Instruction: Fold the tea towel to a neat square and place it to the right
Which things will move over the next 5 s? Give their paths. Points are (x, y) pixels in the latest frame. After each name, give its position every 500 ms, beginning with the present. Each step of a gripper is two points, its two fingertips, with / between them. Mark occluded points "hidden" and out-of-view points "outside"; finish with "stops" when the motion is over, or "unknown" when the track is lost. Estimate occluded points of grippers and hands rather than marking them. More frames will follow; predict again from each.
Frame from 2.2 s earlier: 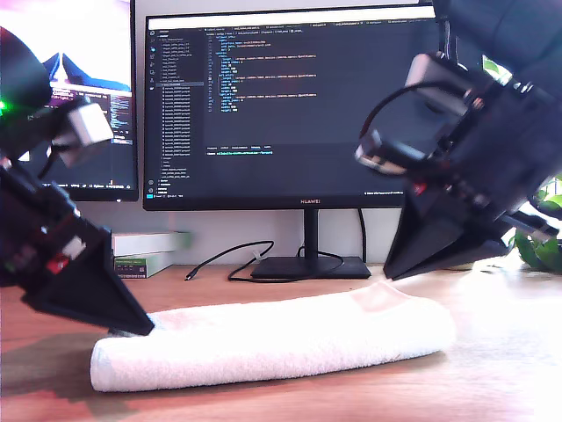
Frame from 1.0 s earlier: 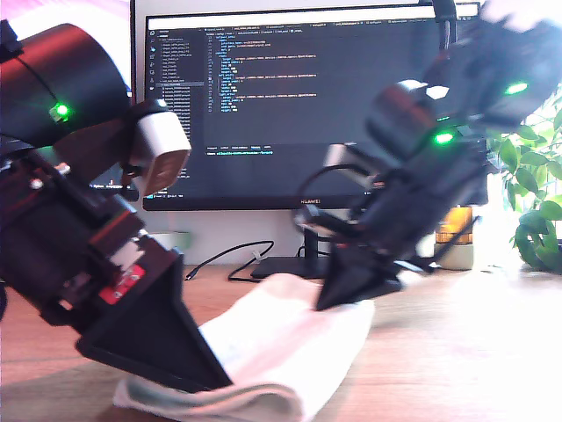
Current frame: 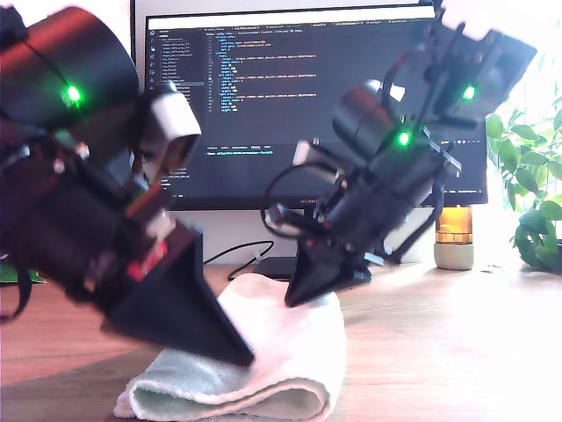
left gripper: (247, 366)/(253, 358) (245, 297)/(252, 288) (189, 260)/(197, 251) (201, 285)/(209, 275) (214, 309)/(222, 300) (227, 334)/(234, 325) (227, 352)/(235, 343) (227, 370)/(235, 360) (227, 384)/(235, 375) (229, 381)/(237, 372) (236, 369)/(243, 361)
right gripper: (284, 302)/(290, 307) (286, 238)/(292, 244) (327, 176)/(332, 182) (339, 209)/(347, 217) (351, 242)/(363, 252) (364, 275)/(378, 287) (338, 303)/(362, 334) (311, 332)/(346, 382) (291, 354)/(333, 420) (290, 364)/(303, 413) (293, 375)/(300, 402)

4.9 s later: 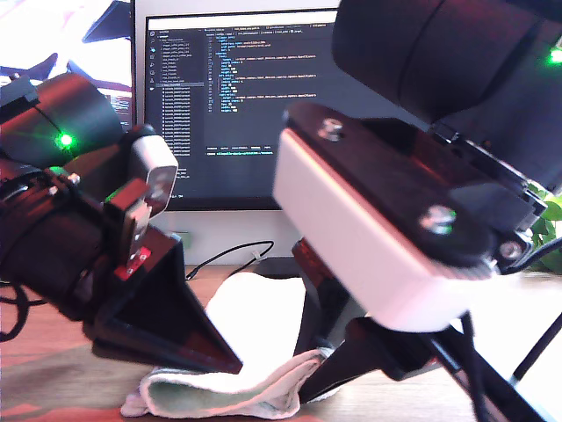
pale pink tea towel: (255, 353) (253, 355) (251, 358) (256, 348) (266, 330) (277, 312) (287, 333) (295, 347) (300, 354) (301, 357) (292, 356)
left gripper: (235, 373)/(242, 364) (238, 355)/(244, 347) (240, 337)/(245, 330) (240, 338)/(246, 331) (240, 351)/(245, 345) (239, 365)/(245, 358) (242, 389)/(249, 381) (246, 403)/(253, 395) (251, 411)/(258, 402) (252, 412)/(259, 404) (212, 362)/(220, 353)
right gripper: (292, 374)/(300, 401) (294, 381)/(301, 407) (295, 388)/(301, 413) (300, 356)/(307, 377) (307, 297)/(316, 313) (313, 237)/(326, 248) (320, 279)/(331, 289) (324, 310)/(335, 318) (322, 324)/(332, 332) (316, 333)/(324, 338) (307, 335)/(315, 340)

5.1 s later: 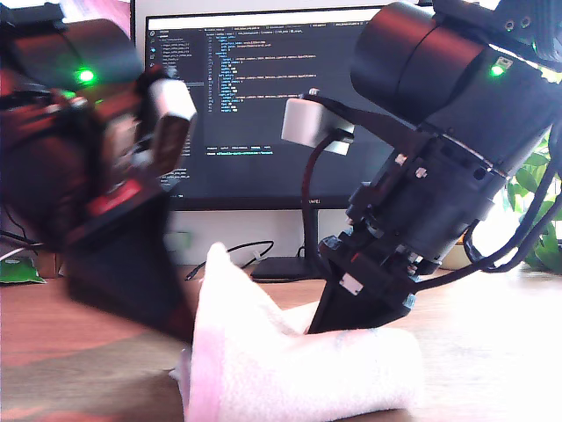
pale pink tea towel: (290, 356) (284, 355) (276, 347) (271, 340) (271, 342) (271, 343) (271, 344) (271, 344) (271, 345) (271, 352) (271, 352)
left gripper: (202, 349)/(211, 340) (162, 308)/(174, 298) (147, 275)/(159, 266) (146, 235)/(157, 226) (143, 173)/(153, 163) (139, 111)/(148, 101) (125, 95)/(133, 85) (108, 90)/(115, 81) (96, 86)/(102, 77) stops
right gripper: (305, 335)/(313, 340) (298, 330)/(307, 335) (282, 288)/(290, 294) (273, 229)/(280, 236) (287, 183)/(294, 189) (300, 137)/(308, 143) (286, 172)/(294, 178) (266, 227)/(273, 233) (251, 273)/(258, 279) (257, 318)/(270, 324) (262, 296)/(273, 304)

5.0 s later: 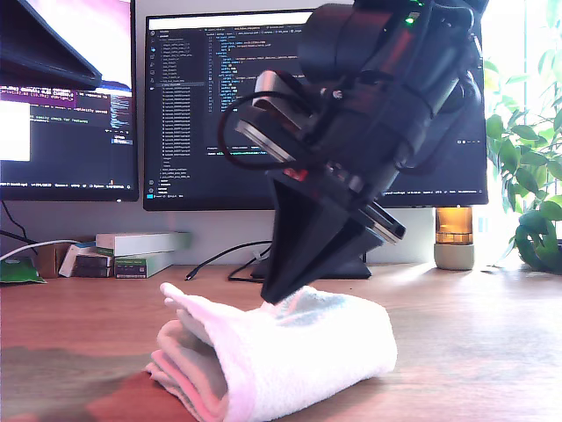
pale pink tea towel: (271, 352) (329, 337) (386, 322) (443, 307) (537, 311) (551, 320) stops
left gripper: (96, 87)/(102, 78) (93, 92)/(100, 81) (91, 96)/(97, 85) (89, 101)/(95, 88) (90, 101)/(96, 88) (91, 99)/(97, 86) (92, 98)/(98, 84) (95, 86)/(102, 76) (69, 109)/(76, 101) outside outside
right gripper: (262, 296)/(273, 304) (317, 296)/(329, 303) (372, 296)/(385, 301) (428, 296)/(442, 300) (537, 300)/(551, 303) outside outside (525, 185)/(533, 191) (536, 112)/(541, 116) (537, 107)/(541, 112) outside

